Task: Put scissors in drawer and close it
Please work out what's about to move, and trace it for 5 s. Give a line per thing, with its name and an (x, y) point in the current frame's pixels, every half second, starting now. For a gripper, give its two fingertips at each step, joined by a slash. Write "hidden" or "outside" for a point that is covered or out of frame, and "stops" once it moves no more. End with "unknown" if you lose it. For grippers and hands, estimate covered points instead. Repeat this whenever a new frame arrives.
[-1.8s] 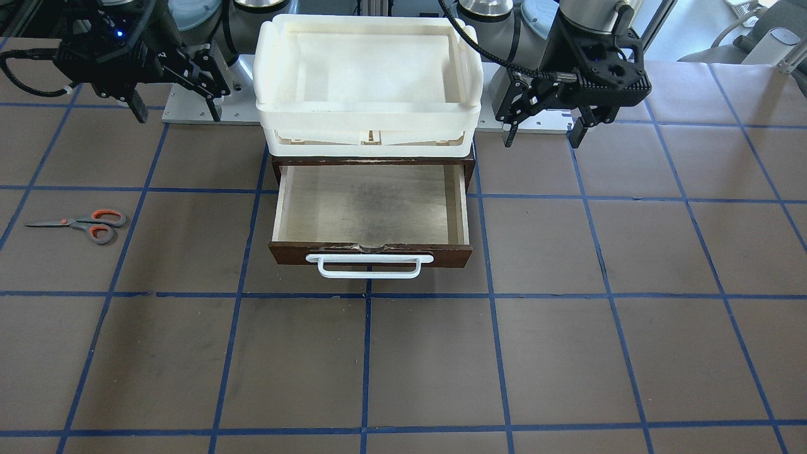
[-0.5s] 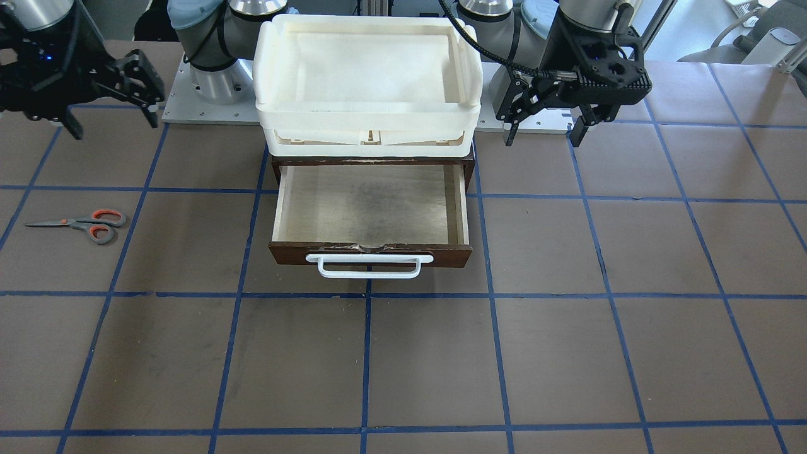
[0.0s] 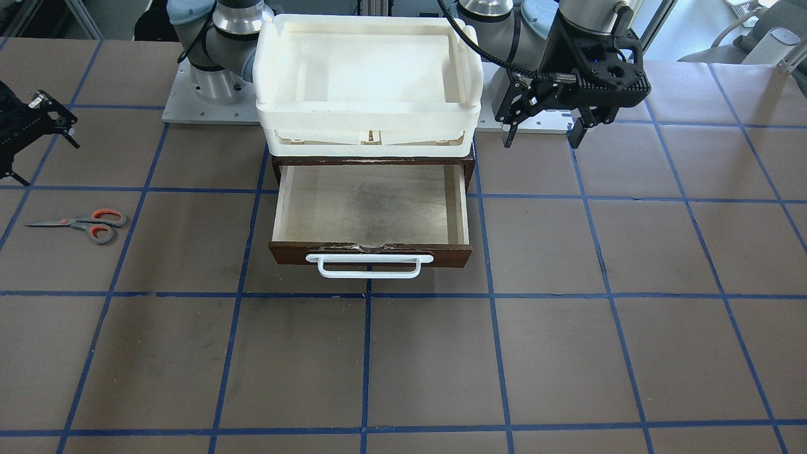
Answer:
scissors with orange-grey handles: (84, 224) (84, 224) (84, 224) (84, 224) (84, 224) (79, 222) (75, 220) (65, 217) (28, 212) (83, 209) (163, 207)
robot's right gripper: (63, 128)/(20, 164) (57, 149)/(35, 190) (61, 167)/(51, 205) (67, 171)/(60, 207) (73, 174)/(68, 207) (72, 182)/(68, 203) (68, 187)/(66, 199) (51, 186)/(48, 199) (10, 185)/(6, 200) outside (94, 174)/(90, 192)

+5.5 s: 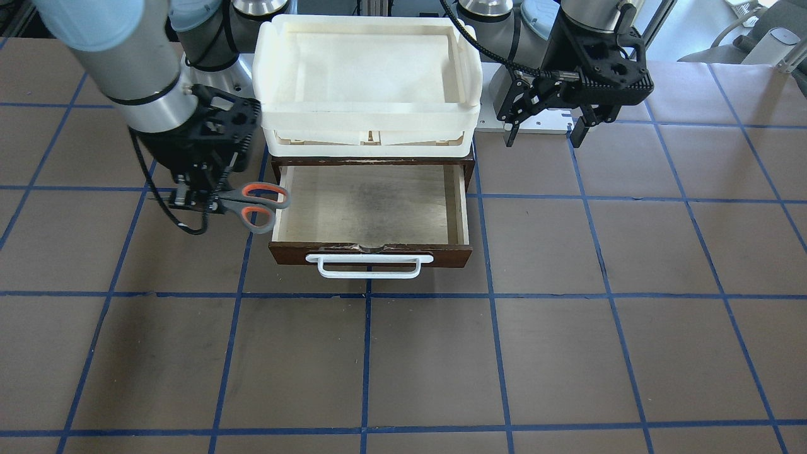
scissors with orange-grey handles: (240, 204) (352, 203) (378, 202) (394, 201) (396, 209) (392, 221) stops
robot's left gripper: (556, 118)/(498, 122) (556, 118)/(498, 122) (556, 118)/(498, 122) (556, 118)/(498, 122) (555, 118)/(498, 122) (557, 119)/(499, 123) (557, 127)/(500, 132) (538, 138)/(487, 154) (508, 144)/(465, 171) (454, 169)/(420, 205) (415, 171)/(387, 211)
robot's right gripper: (226, 178)/(222, 195) (335, 177)/(333, 193) (370, 175)/(369, 190) (373, 171)/(374, 186) (363, 156)/(361, 194) (294, 139)/(273, 187) (236, 123)/(182, 159) (227, 114)/(159, 129) (227, 113)/(158, 116) (234, 122)/(166, 121) (235, 128)/(168, 128)

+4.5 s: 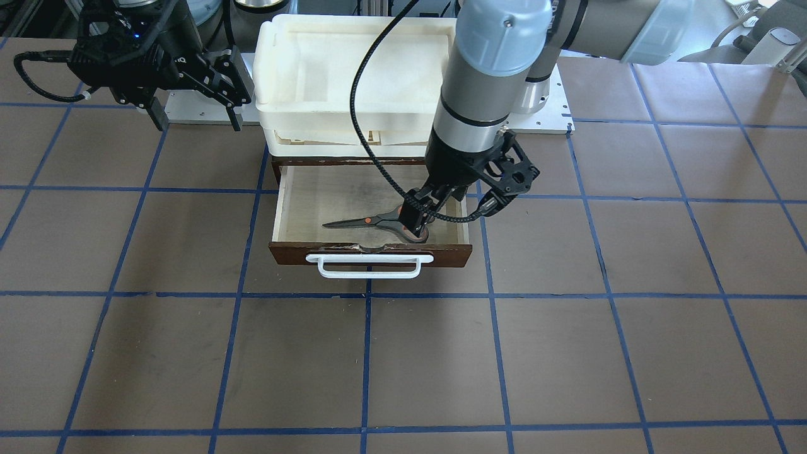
robot's left gripper: (451, 169)/(418, 205) (414, 171)/(387, 210) (397, 172)/(376, 215) (377, 165)/(364, 210) (367, 149)/(371, 196) (412, 164)/(392, 207) (440, 200)/(394, 220) (420, 239)/(370, 244) (414, 248)/(365, 251) (409, 247)/(361, 251) (411, 236)/(364, 240)
robot's right gripper: (234, 122)/(167, 122) (235, 128)/(167, 128) (228, 121)/(160, 121) (229, 118)/(160, 118) (228, 112)/(160, 111) (227, 104)/(159, 103) (228, 98)/(160, 97) stops

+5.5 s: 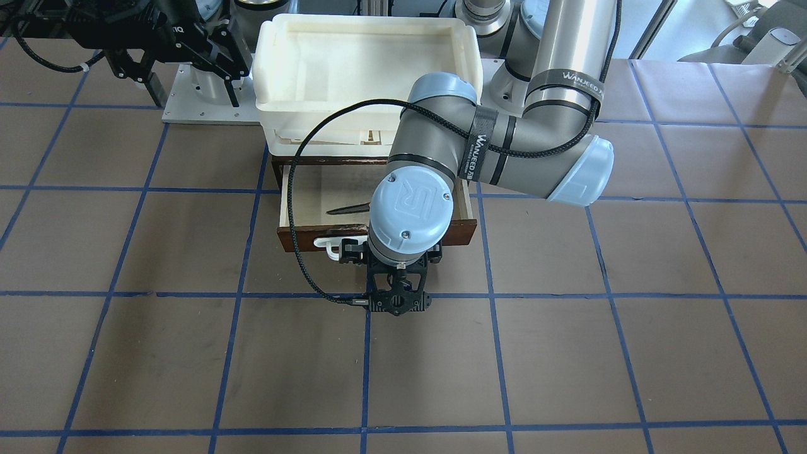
wooden drawer with white handle: (375, 204) (375, 203) (375, 202) (375, 195) (375, 191) (375, 189) (375, 186) (374, 184) stops
robot's left gripper: (414, 225)/(366, 229) (413, 209)/(365, 213) (412, 198)/(365, 202) (413, 184)/(366, 188) (415, 169)/(368, 173) (416, 156)/(368, 161) (408, 158)/(360, 164) (409, 160)/(362, 167) (414, 158)/(368, 163) (416, 148)/(370, 153) (422, 151)/(373, 156)

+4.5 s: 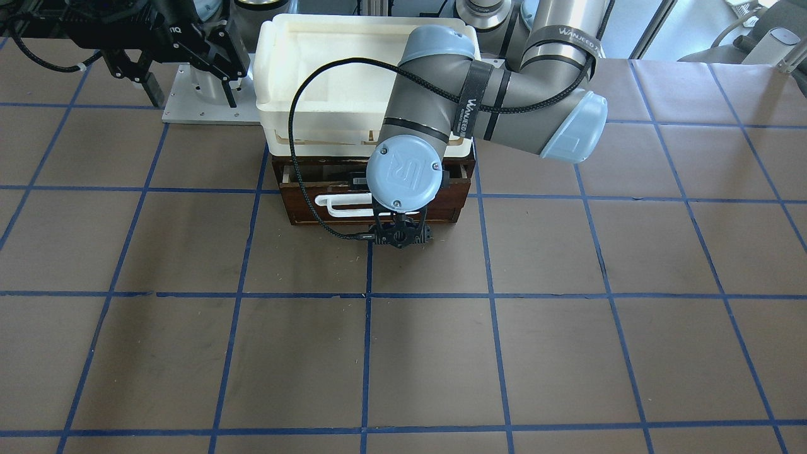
robot's left gripper: (416, 148)/(370, 152) (422, 152)/(373, 157) (441, 160)/(392, 165) (457, 165)/(408, 169) (457, 172)/(409, 173) (451, 169)/(403, 170) (448, 165)/(401, 165) (449, 156)/(402, 157) (450, 143)/(404, 145) (455, 129)/(408, 132) (470, 146)/(421, 150)

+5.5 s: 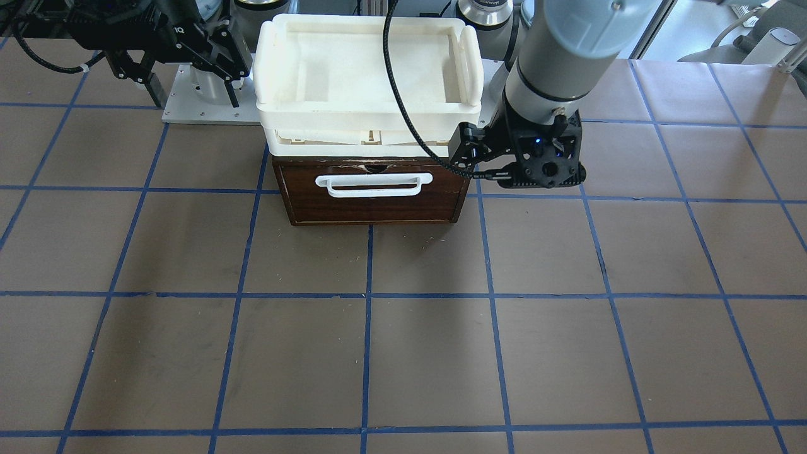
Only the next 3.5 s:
robot's left gripper: (515, 141)/(459, 148) (540, 106)/(480, 113) (557, 97)/(497, 106) (562, 109)/(504, 118) (563, 121)/(506, 130) (561, 115)/(503, 123) (558, 109)/(502, 118) (551, 106)/(495, 113)

